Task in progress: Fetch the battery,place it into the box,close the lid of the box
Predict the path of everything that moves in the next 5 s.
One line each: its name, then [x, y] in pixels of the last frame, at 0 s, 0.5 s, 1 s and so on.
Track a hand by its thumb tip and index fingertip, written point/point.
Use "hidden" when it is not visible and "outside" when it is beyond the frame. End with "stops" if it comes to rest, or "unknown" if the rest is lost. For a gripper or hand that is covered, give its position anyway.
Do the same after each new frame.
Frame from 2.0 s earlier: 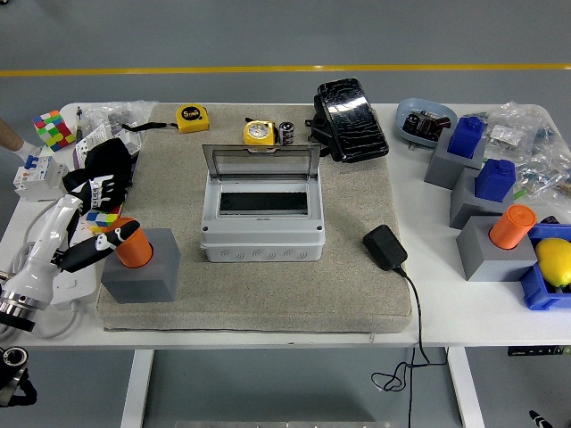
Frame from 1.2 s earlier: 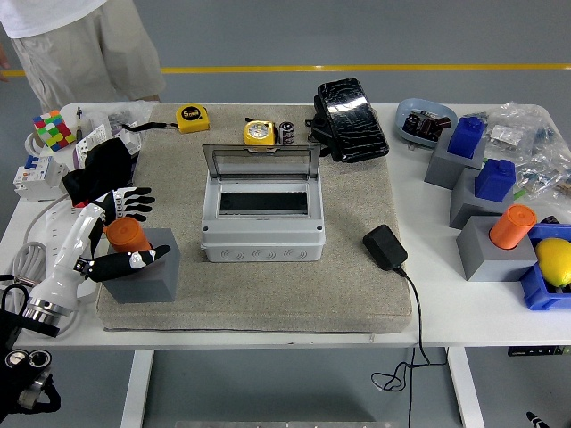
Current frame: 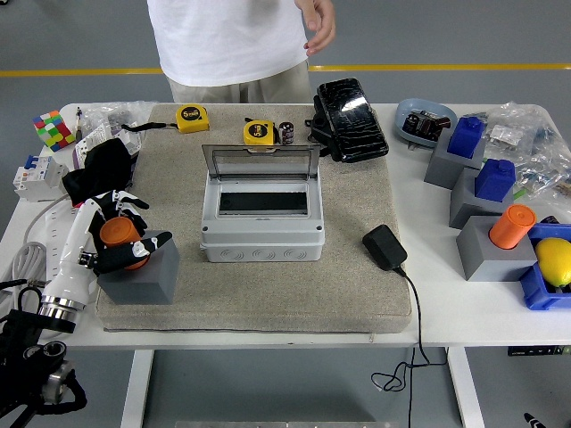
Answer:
orange cylindrical battery: [125, 243] [128, 243] [143, 223] [205, 203] [247, 193] [267, 196] [270, 194] [266, 197] hidden hidden hidden
left robot hand: [170, 235]/[148, 207] [172, 227]/[146, 228] [196, 213]/[169, 209] [253, 217]/[237, 190] [286, 217]/[284, 178] [300, 224]/[308, 183] [303, 219]/[317, 186] [300, 219]/[313, 187] [300, 215]/[315, 177] [308, 192]/[316, 147] [295, 167]/[287, 117]
right robot hand: [530, 426]/[525, 415] [528, 426]/[523, 416] [527, 426]/[522, 415] [526, 426]/[521, 414] [524, 426]/[519, 415] [522, 426]/[516, 415] stops
human hand on the left: outside outside outside outside outside [168, 84]/[155, 96] [222, 155]/[202, 176] [227, 160]/[203, 181] [227, 159]/[202, 182] [222, 156]/[201, 182] [221, 155]/[203, 189]
human hand on the right: [313, 27]/[306, 46] [358, 88]/[359, 103] [324, 116]/[372, 137] [324, 114]/[371, 141] [327, 120]/[368, 148] [330, 145]/[355, 176] [313, 164]/[324, 197] [313, 165]/[323, 197] [311, 164]/[323, 197] [309, 163]/[323, 197] [322, 142]/[328, 172]

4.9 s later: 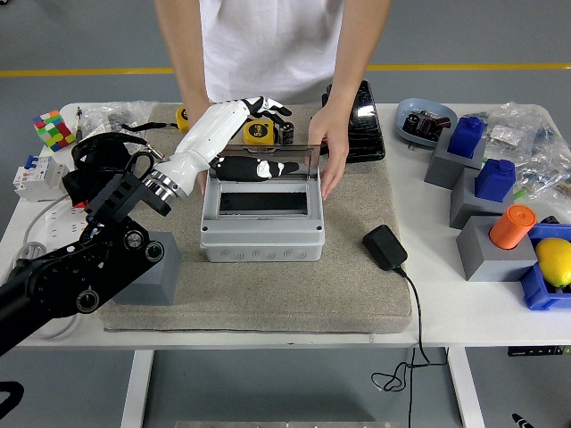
tinted transparent box lid: [261, 161] [261, 161] [262, 166] [263, 177] [262, 195] stops
left robot hand: [297, 166]/[290, 113] [288, 174]/[277, 130] [286, 193]/[278, 149] [286, 215]/[281, 174] [285, 224]/[279, 186] [251, 171]/[248, 136] [176, 108]/[174, 83] [147, 93]/[143, 69] [124, 81]/[117, 57] [114, 71]/[106, 46] [112, 70]/[101, 44]
right robot hand: [519, 426]/[513, 415] [520, 426]/[515, 415] [520, 426]/[515, 415] [520, 426]/[515, 414] [520, 426]/[515, 414] [522, 426]/[517, 413] [523, 426]/[520, 406] [523, 426]/[523, 403] [525, 426]/[525, 403] [525, 426]/[525, 399] [525, 426]/[526, 399]
human hand on the left: [220, 156]/[203, 191] [225, 150]/[202, 181] [228, 152]/[202, 178] [233, 160]/[203, 182] [234, 160]/[203, 183] [135, 37]/[134, 55] outside outside outside outside outside
human hand on the right: [311, 164]/[323, 195] [362, 53]/[349, 77] [310, 156]/[323, 196] [302, 165]/[324, 197] [302, 165]/[323, 198] [306, 84]/[310, 97] outside outside outside outside outside

